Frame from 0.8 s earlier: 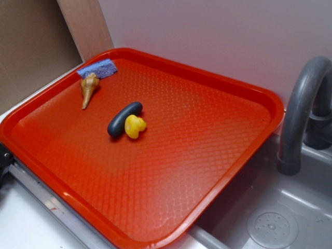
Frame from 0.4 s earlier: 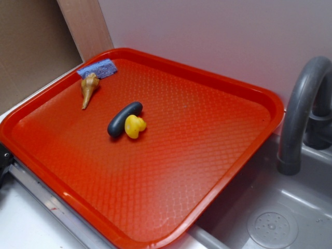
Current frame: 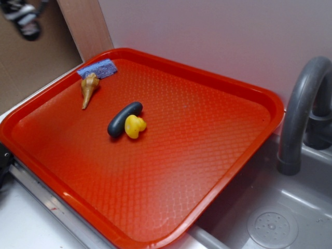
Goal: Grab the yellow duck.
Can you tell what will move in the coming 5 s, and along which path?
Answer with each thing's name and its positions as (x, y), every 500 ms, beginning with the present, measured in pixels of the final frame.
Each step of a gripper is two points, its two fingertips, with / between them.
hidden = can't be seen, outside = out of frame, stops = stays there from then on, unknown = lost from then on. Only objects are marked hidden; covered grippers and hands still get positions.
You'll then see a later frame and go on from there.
yellow rubber duck: (135, 127) (135, 127) (135, 127) (135, 127) (135, 127) (135, 126) (128, 126) (114, 131) (118, 133) (121, 131) (121, 131)
dark green toy cucumber: (125, 119) (125, 119) (125, 119) (125, 119) (125, 119) hidden hidden (117, 110) (122, 105) stops
robot's right gripper: (3, 11)/(17, 22) (119, 40)/(120, 58) (125, 84)/(103, 106) (104, 89)/(76, 112) (129, 99)/(103, 121) (139, 106)/(114, 124) (133, 110)/(117, 123) (111, 64)/(106, 73) (47, 3)/(48, 5) (99, 56)/(94, 73) (116, 88)/(91, 107)

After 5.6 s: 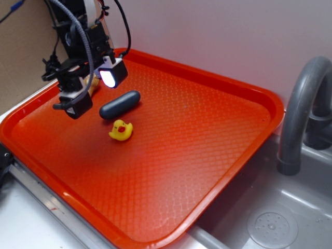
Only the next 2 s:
yellow rubber duck: (121, 131) (120, 131) (118, 130) (112, 128) hidden
robot's right gripper: (101, 71)/(76, 93) (110, 92)/(85, 114) (124, 114)/(102, 134) (114, 105)/(97, 120) (81, 53)/(70, 66)

